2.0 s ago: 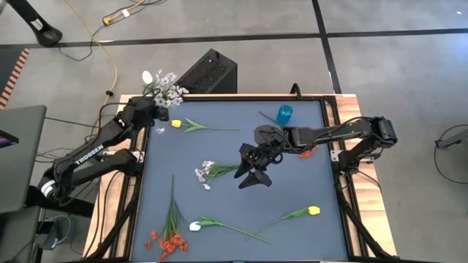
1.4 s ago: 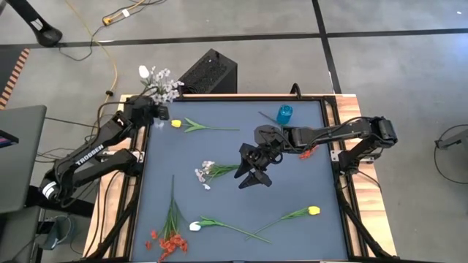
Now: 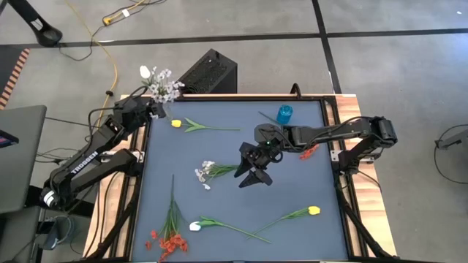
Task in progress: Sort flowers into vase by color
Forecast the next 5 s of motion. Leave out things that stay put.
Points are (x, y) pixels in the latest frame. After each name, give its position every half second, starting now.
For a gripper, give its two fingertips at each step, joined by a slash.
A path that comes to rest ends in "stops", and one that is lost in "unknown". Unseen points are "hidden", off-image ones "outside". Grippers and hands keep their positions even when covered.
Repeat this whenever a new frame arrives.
robot's left gripper: (157, 103)/(161, 103) (152, 103)/(152, 103) (151, 102)/(151, 102) (151, 101)/(151, 101) (156, 107)/(156, 107) (160, 109)/(160, 109) (159, 110)/(159, 110) stops
robot's right gripper: (239, 187)/(235, 177) (239, 187)/(235, 177) (239, 185)/(235, 175) (239, 185)/(235, 175) (217, 155)/(213, 140) (191, 142)/(189, 128) (170, 134)/(170, 121) (165, 128)/(168, 116) (165, 131)/(168, 119) (165, 133)/(169, 122) (165, 136)/(168, 126)

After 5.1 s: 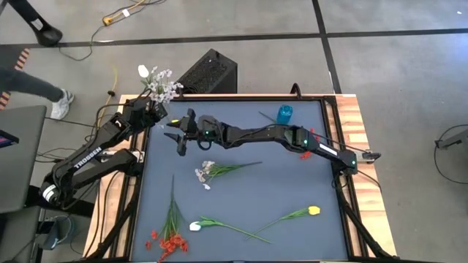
robot's left gripper: (162, 113)/(162, 113) (162, 113)/(162, 113) (161, 113)/(161, 113) (160, 112)/(160, 112) (161, 113)/(161, 113) (161, 113)/(161, 113) (160, 113)/(160, 113) (159, 117)/(159, 117) (164, 128)/(164, 128) (180, 139)/(180, 139) (187, 169)/(187, 169)
robot's right gripper: (165, 132)/(168, 124) (165, 129)/(168, 121) (165, 135)/(167, 128) (164, 134)/(167, 127) (164, 128)/(167, 121) (165, 125)/(166, 124) (169, 119)/(169, 119) (169, 122)/(170, 120) (204, 142)/(204, 141) (244, 142)/(243, 142) (254, 168)/(254, 167)

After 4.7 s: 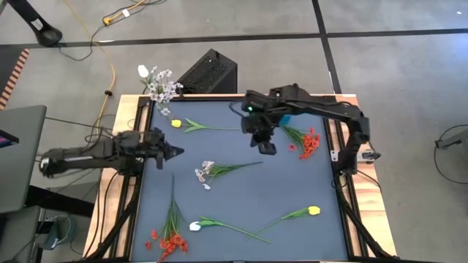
white tulip: (219, 227) (219, 227) (219, 227) (219, 227) (220, 226) (220, 225) (220, 222) (222, 193) (217, 151) (217, 132) (217, 127)
robot's left gripper: (184, 151)/(184, 151) (187, 178)/(187, 178) (185, 188)/(185, 188) (183, 188)/(183, 188) (182, 189)/(182, 189) (183, 188)/(183, 188) (185, 186)/(185, 186) (188, 177)/(188, 177) (194, 156)/(194, 156) (204, 131)/(204, 132) (219, 124)/(222, 132)
robot's right gripper: (253, 148)/(253, 147) (250, 188)/(250, 187) (244, 226)/(246, 223) (232, 236)/(236, 229) (233, 231)/(235, 227) (239, 235)/(241, 230) (243, 231)/(243, 230) (246, 193)/(246, 193) (236, 153)/(236, 153) (228, 135)/(228, 135) (229, 133)/(228, 133)

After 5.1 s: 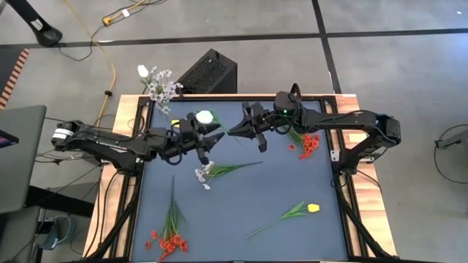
white tulip: (216, 126) (215, 127) (211, 127) (193, 120) (165, 108) (146, 99) (143, 95) (147, 90) (149, 85) (150, 86) (153, 91)
robot's left gripper: (222, 125)/(224, 133) (220, 120)/(222, 128) (223, 127)/(224, 130) (221, 130)/(221, 130) (175, 115)/(175, 115) (151, 105)/(151, 105) (140, 95)/(140, 95) (141, 87)/(141, 87) (143, 84)/(143, 84) (147, 83)/(147, 83) (150, 93)/(150, 93)
robot's right gripper: (228, 133)/(228, 133) (227, 136)/(227, 136) (226, 138)/(226, 137) (227, 141)/(225, 131) (228, 141)/(225, 130) (228, 142)/(226, 131) stops

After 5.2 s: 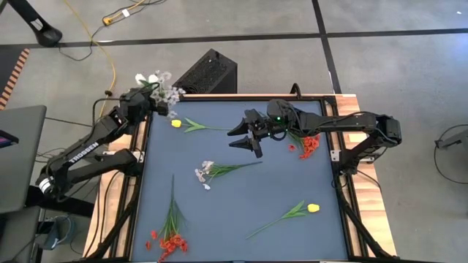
white blossom bunch: (219, 171) (219, 171) (219, 171) (219, 171) (219, 171) (219, 171) (220, 170) (221, 163) (218, 161) (223, 169) (223, 169)
robot's left gripper: (154, 95)/(154, 95) (156, 96)/(156, 96) (152, 97)/(156, 97) (161, 116)/(165, 118) (177, 132)/(179, 135) (199, 151)/(201, 156) (206, 158)/(208, 164) (201, 153)/(203, 158) (194, 140)/(196, 146) (194, 140)/(196, 145) (196, 147)/(197, 153)
robot's right gripper: (229, 145)/(228, 135) (229, 146)/(228, 136) (229, 146)/(228, 136) (229, 147)/(228, 137) (242, 166)/(240, 155) (246, 166)/(245, 155) (244, 172)/(245, 163) (246, 172)/(246, 172) (246, 146)/(246, 146) (241, 161)/(241, 159) (233, 179)/(235, 174)

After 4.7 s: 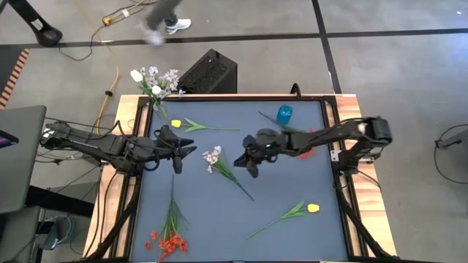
white blossom bunch: (223, 169) (223, 169) (222, 170) (218, 150) (204, 128) (196, 125) (194, 129) (192, 132) (194, 129) (196, 125) (192, 121)
robot's left gripper: (194, 141)/(196, 146) (196, 151)/(197, 157) (196, 160)/(196, 166) (197, 159)/(196, 165) (201, 155)/(201, 161) (210, 144)/(211, 149) (209, 141)/(210, 146) (212, 136)/(213, 141) (213, 137)/(214, 143) (213, 137)/(213, 142) (212, 138)/(212, 138)
robot's right gripper: (234, 166)/(235, 164) (232, 182)/(235, 177) (235, 191)/(239, 187) (236, 175)/(236, 174) (226, 135)/(227, 134) (216, 148)/(216, 147) (216, 147)/(216, 147) (213, 149)/(213, 149) (212, 148)/(212, 147) (210, 142)/(210, 142) (210, 146)/(210, 142)

